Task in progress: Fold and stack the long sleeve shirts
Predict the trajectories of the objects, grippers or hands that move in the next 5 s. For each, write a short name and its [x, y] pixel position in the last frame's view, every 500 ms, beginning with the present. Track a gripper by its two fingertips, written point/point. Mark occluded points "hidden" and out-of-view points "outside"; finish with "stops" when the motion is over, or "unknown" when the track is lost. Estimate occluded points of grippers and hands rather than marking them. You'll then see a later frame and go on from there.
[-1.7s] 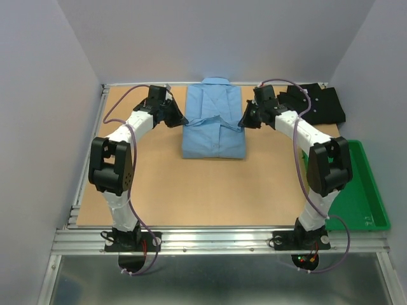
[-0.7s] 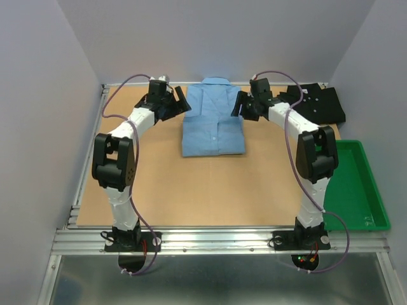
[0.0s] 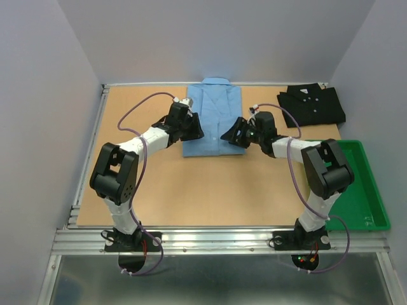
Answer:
robot's left gripper: [195, 136]/[204, 135] [194, 147]/[202, 146] [193, 147]/[202, 146] [195, 148]/[203, 146] [195, 148]/[204, 146] [193, 147]/[204, 145] [201, 118]/[209, 116] [191, 124]/[199, 120] [192, 134]/[199, 131] [185, 147]/[191, 143] [154, 139]/[172, 131]
robot's right gripper: [221, 138]/[228, 141] [225, 147]/[231, 151] [206, 117]/[211, 120] [210, 129]/[214, 134] [222, 119]/[226, 124] [229, 115]/[233, 121] [227, 104]/[232, 109] [231, 111]/[236, 116] [231, 116]/[236, 121] [234, 130]/[240, 134] [211, 118]/[221, 118]

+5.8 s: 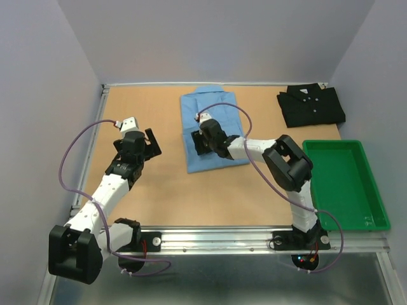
light blue long sleeve shirt: [213, 130] [228, 163] [228, 163] [212, 153] [202, 147] [200, 146] [200, 146] [198, 146] [198, 146] [197, 145] [195, 142]
robot's left gripper: [135, 152]/[155, 145] [154, 144]/[172, 139] [191, 137]/[202, 136] [176, 145]/[186, 142] [162, 144]/[177, 137] [196, 159]/[207, 156] [199, 166]/[202, 165] [184, 163]/[200, 159] [210, 155]/[229, 162] [232, 167]/[245, 178] [241, 176]/[242, 177]
robot's right gripper: [196, 150]/[205, 145] [233, 166]/[246, 161] [253, 169]/[260, 169] [243, 161]/[250, 160] [220, 144]/[229, 142] [229, 166]/[229, 166] [233, 177]/[233, 177] [245, 161]/[253, 162] [259, 145]/[279, 149] [269, 147]/[289, 152] [271, 145]/[291, 152]

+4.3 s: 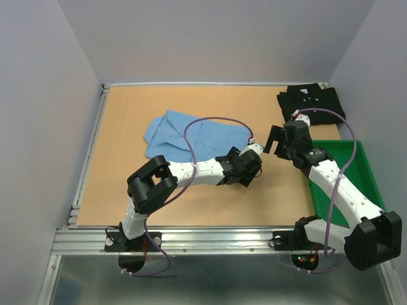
light blue long sleeve shirt: [198, 146] [196, 143] [191, 138] [195, 141] [197, 144] [197, 147] [206, 161] [220, 153] stops
robot's left gripper: [231, 166]/[246, 177] [238, 174]/[244, 179] [230, 171]/[230, 171] [234, 166]/[234, 166] [238, 171]/[238, 171] [234, 171]/[247, 175] [190, 147]/[204, 146] [160, 168]/[171, 163] [167, 170]/[175, 166] [165, 169]/[171, 164] [168, 168]/[171, 166]
robot's right gripper: [266, 146]/[287, 152] [270, 145]/[291, 152] [268, 144]/[286, 153] [245, 149]/[255, 161] [231, 148]/[237, 158] [232, 156]/[232, 156] [242, 160]/[242, 160] [251, 140]/[251, 140] stops

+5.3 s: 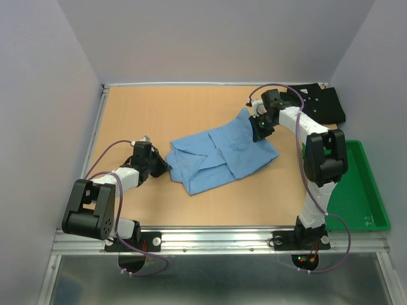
light blue long sleeve shirt: [223, 153] [223, 152] [214, 155] [208, 155] [206, 156] stops
robot's left gripper: [171, 167]/[171, 167] [175, 167]/[175, 167] [179, 166]/[179, 166] [180, 167]/[180, 167] [181, 168]/[181, 168] [181, 167]/[181, 167] [178, 167]/[178, 167] [175, 165]/[176, 164] [163, 150]/[172, 143] [181, 133]/[185, 130] [182, 151]/[185, 149]
robot's right gripper: [254, 141]/[254, 141] [255, 133]/[255, 133] [235, 131]/[235, 131] [211, 148]/[211, 148] [202, 151]/[204, 149] [193, 158]/[200, 154] [200, 175]/[205, 171] [202, 180]/[208, 176] [204, 156]/[211, 152] [220, 149]/[225, 150] [228, 171]/[231, 172]

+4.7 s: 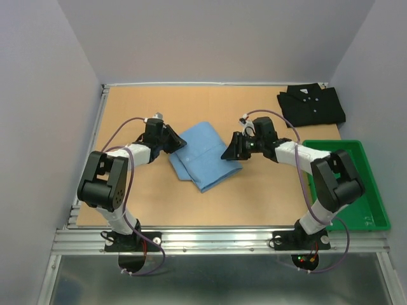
light blue long sleeve shirt: [203, 157] [203, 157] [203, 157] [206, 159] [209, 163] [209, 163] [209, 163] [209, 163] [211, 162] stops
robot's left gripper: [183, 144]/[185, 142] [183, 151]/[185, 149] [183, 151]/[185, 150] [183, 151]/[185, 150] [183, 150]/[186, 148] [183, 150]/[186, 148] [179, 132]/[184, 129] [197, 162]/[201, 161] [195, 156]/[200, 154] [203, 170]/[208, 170] [204, 170]/[208, 169]
robot's right gripper: [221, 158]/[225, 159] [228, 167]/[231, 168] [194, 163]/[198, 163] [196, 187]/[200, 188] [201, 192]/[205, 192] [203, 195]/[207, 195] [205, 161]/[208, 161] [217, 172]/[221, 173] [214, 147]/[217, 148] [206, 152]/[210, 154] [204, 135]/[208, 137]

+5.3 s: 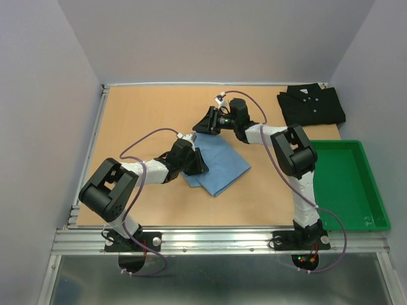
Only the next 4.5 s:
light blue long sleeve shirt: [213, 161] [211, 163] [208, 164] [205, 164] [199, 164] [194, 164] [188, 164] [187, 164] [189, 163] [183, 158]
robot's left gripper: [204, 170]/[208, 169] [203, 171]/[207, 170] [198, 172]/[204, 171] [178, 149]/[187, 146] [178, 153]/[183, 151] [183, 134]/[189, 133] [158, 127]/[173, 122] [149, 181]/[160, 174] [152, 171]/[157, 167] [144, 147]/[156, 140]
robot's right gripper: [193, 129]/[196, 131] [201, 129]/[204, 132] [210, 120]/[213, 123] [229, 132]/[234, 133] [235, 169]/[239, 169] [198, 194]/[201, 192] [203, 165]/[212, 163] [221, 144]/[230, 143] [222, 156]/[224, 156] [215, 173]/[221, 173]

